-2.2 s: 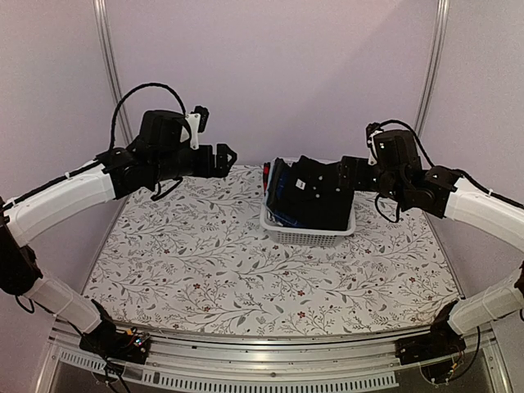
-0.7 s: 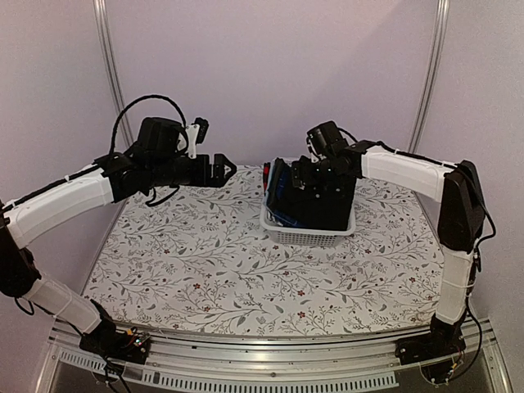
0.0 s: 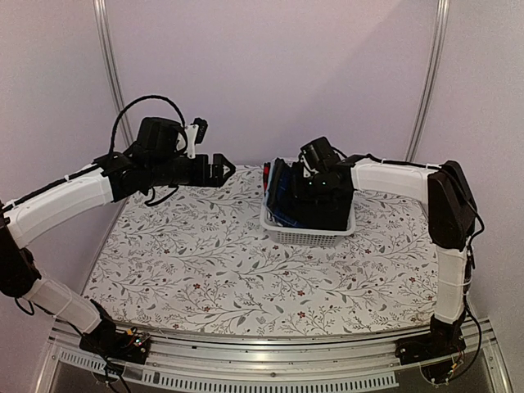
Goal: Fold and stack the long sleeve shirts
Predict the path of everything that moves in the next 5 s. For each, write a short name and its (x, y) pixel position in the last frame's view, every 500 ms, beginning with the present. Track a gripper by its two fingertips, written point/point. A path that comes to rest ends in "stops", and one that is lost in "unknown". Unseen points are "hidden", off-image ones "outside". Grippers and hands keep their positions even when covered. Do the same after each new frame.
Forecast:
black long sleeve shirt: (315, 194) (310, 183) (280, 166) (250, 156) (185, 176) (160, 209) (175, 245) (185, 270) stops
robot's left gripper: (204, 169)/(233, 169) (214, 168)/(241, 168) (237, 153)/(261, 158) (231, 132)/(231, 132) (147, 65)/(147, 65) (204, 117)/(204, 117) (205, 203)/(206, 203) (181, 193)/(209, 185) (176, 188)/(205, 180) stops
robot's right gripper: (295, 194)/(298, 194) (291, 150)/(292, 150) (248, 109)/(249, 109) (232, 115)/(234, 115) (235, 119)/(255, 120) (282, 173)/(304, 176) (290, 194)/(312, 196) (262, 189)/(284, 190) (232, 202)/(254, 202) (224, 213)/(245, 214) (228, 210)/(250, 212)

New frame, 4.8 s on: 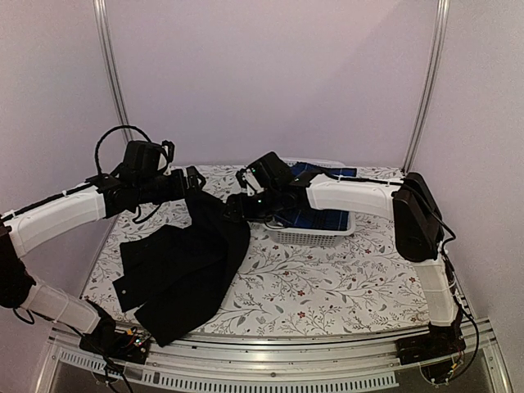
black long sleeve shirt: (185, 270) (185, 270) (185, 270) (185, 270) (185, 270) (185, 270) (185, 270) (185, 270) (185, 270) (218, 265) (245, 259)
white basket of folded shirts: (309, 208) (324, 198) (351, 185) (379, 181) (387, 181) stops
robot's left gripper: (176, 189)/(204, 180) (176, 189)/(204, 180) (178, 189)/(205, 181) (178, 190)/(206, 182) (183, 213)/(209, 206) (168, 234)/(191, 225) (166, 247)/(189, 239) (169, 258)/(190, 250) (172, 271)/(188, 266) (229, 273)/(233, 273) (225, 247)/(237, 244)
robot's right gripper: (224, 216)/(245, 217) (254, 191)/(274, 196) (291, 172)/(311, 179) (317, 168)/(335, 178) (311, 182)/(333, 187) (233, 227)/(258, 220) (230, 242)/(250, 237) (224, 250)/(249, 241) (218, 261)/(241, 251) (275, 248)/(278, 248) (278, 224)/(294, 220)

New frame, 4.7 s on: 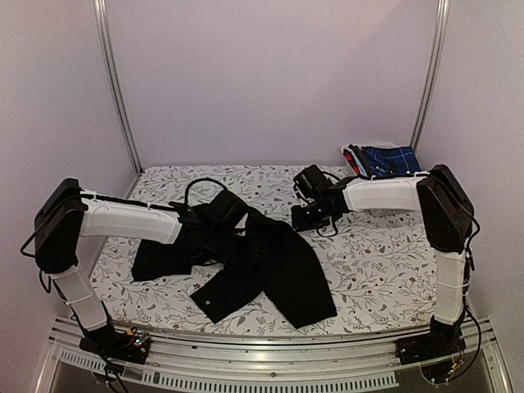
black long sleeve shirt: (244, 260) (246, 259) (246, 259) (246, 259) (246, 253) (244, 232) (242, 211) (234, 223) (236, 220) (238, 218) (239, 217)
robot's left gripper: (255, 259)/(264, 258) (193, 249)/(209, 241) (203, 260)/(218, 245) (210, 253)/(214, 250) (182, 233)/(182, 233) (134, 171)/(134, 171) (154, 167)/(159, 163) (169, 198)/(184, 189) (202, 252)/(213, 247) (209, 250)/(219, 244) (209, 251)/(219, 245)
robot's right gripper: (291, 226)/(302, 225) (262, 234)/(279, 229) (262, 244)/(280, 241) (262, 243)/(274, 242) (273, 217)/(273, 217) (339, 159)/(339, 159) (337, 143)/(347, 140) (282, 198)/(304, 189) (253, 245)/(272, 237) (241, 269)/(261, 260) (247, 277)/(262, 271)

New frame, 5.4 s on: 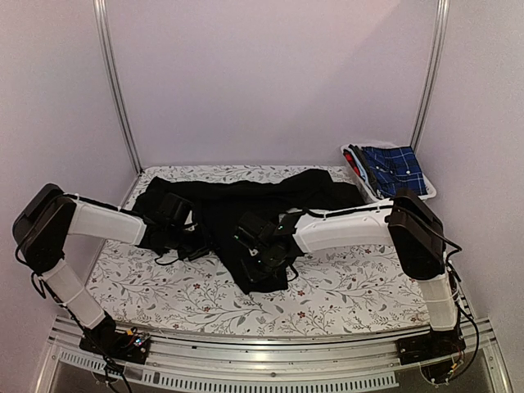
black long sleeve shirt: (239, 217) (239, 217) (239, 217) (240, 219) (241, 219) (241, 221) (243, 226) (247, 239) (251, 250) stops
robot's left gripper: (210, 251)/(219, 246) (212, 253)/(219, 250) (217, 251)/(217, 251) (218, 253)/(218, 253) (217, 254)/(217, 254) (214, 259)/(214, 259) (206, 263)/(206, 263) (189, 280)/(189, 280) (181, 287)/(189, 286) (201, 212)/(210, 208) (233, 190)/(240, 187)
robot's right gripper: (255, 273)/(258, 271) (269, 267)/(269, 267) (273, 260)/(281, 257) (244, 275)/(259, 269) (251, 280)/(262, 276) (262, 276)/(262, 276) (303, 262)/(303, 262) (351, 264)/(351, 264) (362, 271)/(363, 271) (337, 253)/(355, 252) (308, 242)/(325, 241)

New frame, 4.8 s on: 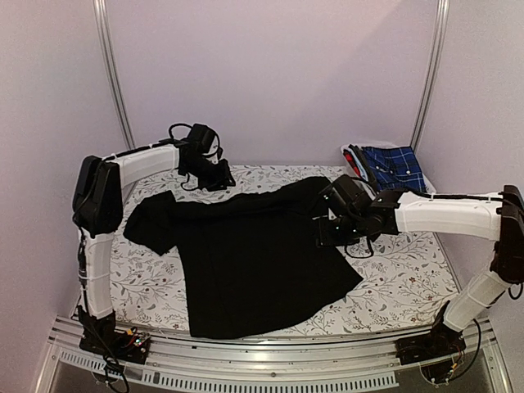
black long sleeve shirt: (251, 252) (251, 252) (251, 249) (250, 245) (250, 245) stops
robot's left gripper: (226, 188)/(234, 185) (243, 206)/(249, 204) (246, 190)/(252, 187) (242, 179)/(251, 172) (233, 154)/(244, 148) (240, 195)/(251, 192) (242, 194)/(253, 190) (237, 186)/(252, 179) (215, 158)/(233, 149) (164, 221)/(184, 209) (144, 247)/(162, 236)
robot's right gripper: (313, 236)/(331, 236) (303, 248)/(320, 247) (303, 260)/(319, 258) (304, 268)/(320, 267) (303, 268)/(320, 266) (303, 271)/(319, 269) (302, 273)/(318, 271) (303, 273)/(320, 272) (303, 267)/(320, 265) (297, 243)/(315, 241) (294, 223)/(313, 219)

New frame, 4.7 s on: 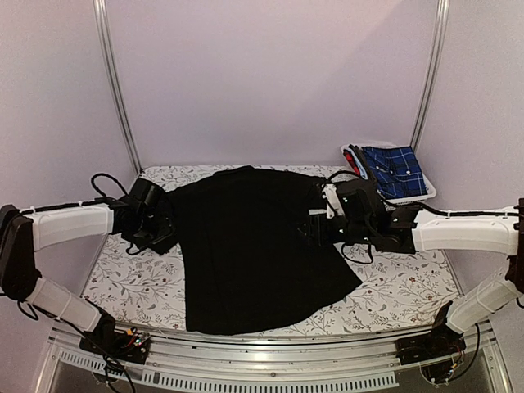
black long sleeve shirt: (250, 241) (251, 241) (251, 241) (253, 241) (255, 243) (257, 244) (259, 246) (259, 247) (259, 248) stops
robot's left gripper: (151, 240)/(170, 229) (146, 251)/(162, 241) (150, 249)/(152, 247) (133, 200)/(133, 200) (207, 179)/(207, 179) (245, 205)/(245, 205) (247, 210)/(247, 210) (246, 207)/(246, 207) (215, 193)/(231, 191) (190, 261)/(206, 257) (181, 313)/(196, 310)
robot's right gripper: (294, 229)/(313, 226) (294, 222)/(313, 217) (296, 222)/(313, 218) (296, 222)/(313, 217) (293, 217)/(312, 211) (275, 219)/(293, 209) (244, 227)/(263, 211) (248, 213)/(249, 212) (263, 184)/(264, 184) (293, 191)/(293, 191) (292, 199)/(292, 199)

